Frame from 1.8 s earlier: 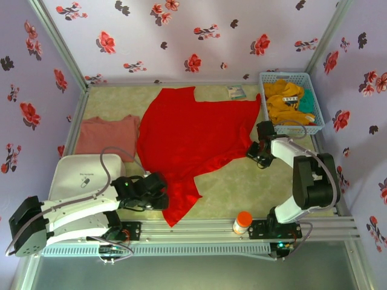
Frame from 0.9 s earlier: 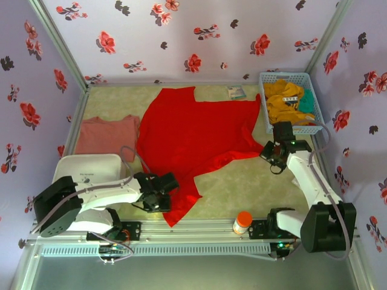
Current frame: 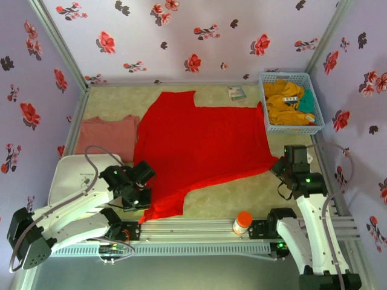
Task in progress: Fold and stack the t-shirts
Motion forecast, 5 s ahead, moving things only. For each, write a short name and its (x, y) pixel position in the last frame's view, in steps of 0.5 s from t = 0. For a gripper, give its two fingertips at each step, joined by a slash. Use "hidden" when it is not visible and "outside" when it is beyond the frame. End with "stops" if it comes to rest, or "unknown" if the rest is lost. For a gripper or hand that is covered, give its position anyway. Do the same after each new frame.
robot's left gripper: (146, 207)/(146, 207) (141, 209)/(144, 208) (137, 187)/(150, 183) (133, 192)/(146, 189) (138, 216)/(149, 214) (141, 218)/(152, 218) (141, 216)/(150, 217) (141, 218)/(147, 218) (140, 216)/(147, 217) (137, 218)/(150, 219) (147, 212)/(147, 212)
robot's right gripper: (281, 168)/(281, 168) (280, 165)/(290, 175) (263, 146)/(276, 156) (260, 152)/(273, 162) (262, 165)/(275, 175) (265, 168)/(276, 179) (269, 181)/(276, 190) (266, 188)/(271, 196) (267, 189)/(267, 189) (267, 188)/(267, 188) (268, 182)/(268, 182)

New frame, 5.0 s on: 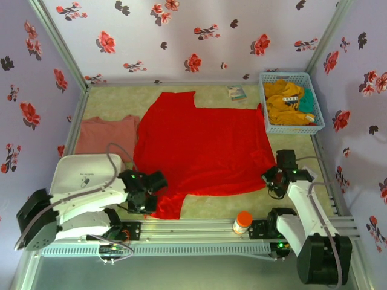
red t-shirt: (198, 152) (199, 124) (204, 97) (206, 134) (205, 161) (195, 152) (196, 152) (196, 157) stops
robot's left gripper: (147, 211)/(147, 211) (151, 117)/(151, 117) (131, 72)/(131, 72) (102, 93)/(102, 93) (127, 78)/(127, 78) (147, 88)/(147, 88) (150, 97)/(150, 97) (148, 121)/(148, 121) (148, 144)/(148, 144) (134, 130)/(139, 127) (142, 118)/(147, 116)
robot's right gripper: (268, 182)/(268, 182) (273, 119)/(273, 119) (292, 73)/(292, 73) (311, 91)/(311, 91) (291, 89)/(291, 89) (258, 110)/(258, 110) (256, 113)/(256, 113) (257, 130)/(257, 130) (255, 135)/(258, 137) (253, 121)/(262, 127) (242, 122)/(252, 128)

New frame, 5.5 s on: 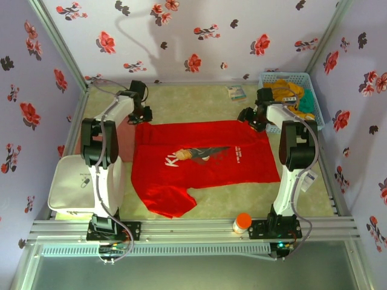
robot's left gripper: (143, 122)/(147, 121) (141, 122)/(145, 122) (143, 120)/(143, 120) (137, 115)/(137, 115) (132, 114)/(139, 112) (137, 133)/(145, 130) (145, 175)/(157, 170) (154, 209)/(163, 207) (162, 212)/(172, 211) (165, 212)/(168, 212) (164, 207)/(164, 207)
robot's right gripper: (241, 121)/(251, 127) (242, 122)/(252, 128) (245, 122)/(254, 127) (249, 121)/(258, 127) (248, 116)/(258, 124) (244, 121)/(257, 129) (256, 146)/(271, 155) (263, 160)/(277, 170) (264, 162)/(278, 172) (266, 175)/(276, 182) (267, 176)/(273, 181)

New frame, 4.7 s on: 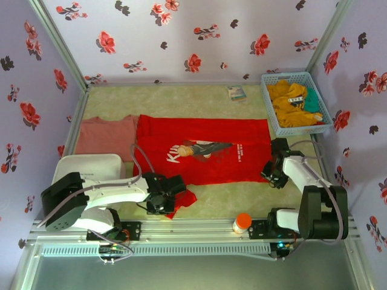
red t-shirt: (198, 156) (198, 156) (198, 156) (198, 156) (199, 154) (201, 148) (202, 142) stops
robot's left gripper: (165, 212)/(165, 212) (161, 204)/(161, 204) (157, 210)/(168, 210) (167, 214)/(175, 214) (162, 206)/(162, 206) (150, 169)/(150, 169) (151, 139)/(151, 139) (154, 130)/(154, 130) (153, 128)/(153, 128) (156, 121)/(156, 121) (151, 123)/(161, 124)
robot's right gripper: (266, 178)/(274, 183) (268, 176)/(271, 179) (269, 177)/(269, 177) (268, 176)/(268, 176) (269, 175)/(269, 175) (272, 162)/(272, 162) (267, 152)/(267, 152) (266, 145)/(266, 145) (261, 137)/(268, 143) (258, 134)/(268, 143) (258, 138)/(268, 146)

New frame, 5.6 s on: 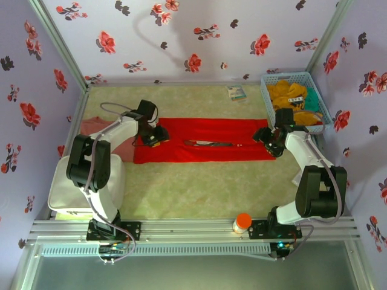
robot's left gripper: (160, 143)/(167, 140) (161, 142)/(168, 139) (162, 143)/(168, 141) (166, 138)/(166, 138) (177, 118)/(177, 118) (184, 121)/(184, 121) (185, 115)/(185, 115) (185, 115)/(194, 121) (160, 128)/(169, 129) (156, 149)/(165, 149) (164, 137)/(172, 137)
robot's right gripper: (256, 140)/(267, 149) (256, 140)/(267, 149) (256, 141)/(267, 150) (256, 141)/(266, 150) (256, 141)/(266, 150) (256, 142)/(266, 151) (256, 144)/(267, 152) (256, 145)/(266, 153) (252, 136)/(264, 144) (246, 133)/(258, 137) (240, 146)/(252, 148)

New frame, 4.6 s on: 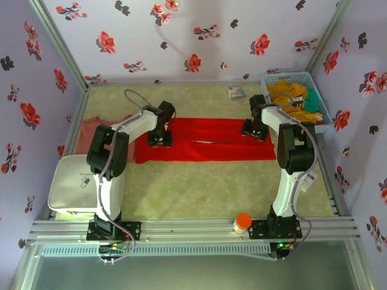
red t-shirt: (203, 140) (204, 141) (196, 150) (188, 154) (187, 155) (188, 155) (195, 162) (196, 161) (194, 155) stops
robot's left gripper: (158, 146)/(167, 146) (167, 133)/(174, 133) (174, 123)/(181, 125) (178, 117)/(187, 119) (168, 112)/(179, 113) (157, 148)/(167, 148) (162, 120)/(171, 118) (167, 116)/(174, 114) (165, 104)/(174, 102) (158, 111)/(170, 108) (160, 175)/(170, 173)
robot's right gripper: (245, 135)/(257, 139) (235, 152)/(247, 154) (200, 177)/(213, 179) (181, 179)/(195, 181) (193, 154)/(207, 156) (193, 160)/(205, 160) (202, 166)/(215, 168) (203, 167)/(221, 170) (207, 163)/(228, 167) (212, 170)/(227, 174) (217, 183)/(228, 185)

